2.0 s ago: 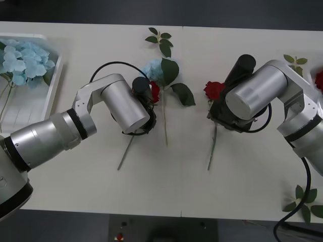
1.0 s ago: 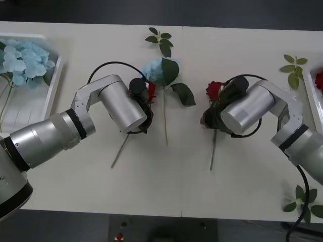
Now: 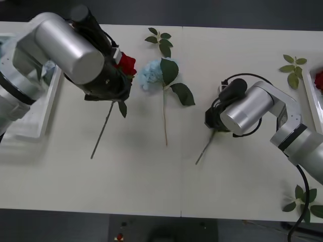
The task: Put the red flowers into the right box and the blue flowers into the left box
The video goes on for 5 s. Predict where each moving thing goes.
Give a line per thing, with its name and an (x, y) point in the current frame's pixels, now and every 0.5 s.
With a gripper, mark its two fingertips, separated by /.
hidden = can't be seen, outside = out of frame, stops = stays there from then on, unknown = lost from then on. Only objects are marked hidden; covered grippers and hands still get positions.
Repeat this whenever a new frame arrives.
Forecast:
red rose: (116, 97) (64, 62) hidden hidden hidden hidden hidden hidden (56, 35) (150, 40) (183, 47)
red rose: (221, 120) (241, 113) hidden hidden hidden hidden hidden hidden hidden hidden hidden
left gripper: (117, 85)/(121, 86) (60, 51)/(65, 53) outside outside outside outside outside outside (64, 25)/(66, 28) (154, 45)/(156, 48) (189, 55)/(191, 57)
right gripper: (220, 114)/(224, 115) (238, 107)/(242, 108) outside outside outside outside outside outside outside (188, 73)/(189, 76) (169, 91)/(174, 93)

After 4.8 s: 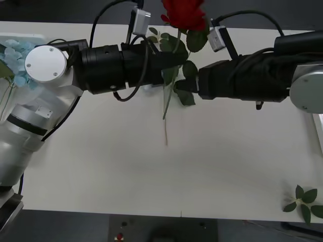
red rose: (181, 46) (186, 48) (189, 48) (196, 47) (248, 45) hidden hidden hidden hidden hidden hidden
left gripper: (186, 55)/(188, 57) (193, 54)/(195, 57) (192, 53)/(194, 56) (188, 48)/(201, 60) (176, 34)/(192, 51) (104, 26)/(116, 37) (109, 47)/(119, 56) (113, 68)/(122, 75) (128, 79)/(138, 84) (143, 87)/(156, 90) (150, 96)/(166, 99)
right gripper: (175, 84)/(178, 87) (160, 102)/(168, 101) (168, 90)/(171, 91) (169, 86)/(171, 88) (225, 79)/(226, 82) outside outside outside outside outside outside

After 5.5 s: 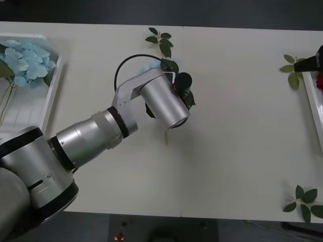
blue hydrangea: (165, 92) (165, 92) (165, 92) (164, 92) (159, 90) (126, 65) (57, 31) (2, 21) hidden hidden (3, 80)
left gripper: (157, 104)/(177, 107) (155, 101)/(173, 104) (158, 99)/(169, 101) (159, 99)/(165, 100) (155, 95)/(159, 96) (122, 68)/(126, 69) (88, 42)/(92, 43) outside outside outside (6, 86)/(9, 89)
right gripper: (294, 66)/(295, 69) (233, 94)/(234, 97) (261, 86)/(256, 118) (266, 85)/(265, 117) (270, 83)/(272, 116) stops

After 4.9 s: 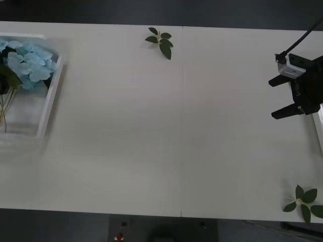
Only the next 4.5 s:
left gripper: (5, 86)/(8, 89) (11, 87)/(13, 89) (8, 85)/(19, 90) (0, 83)/(6, 87) (7, 46)/(13, 52) (15, 10)/(19, 18) (94, 13)/(94, 23) (131, 57)/(143, 70) (140, 69)/(145, 104) (158, 76)/(156, 117)

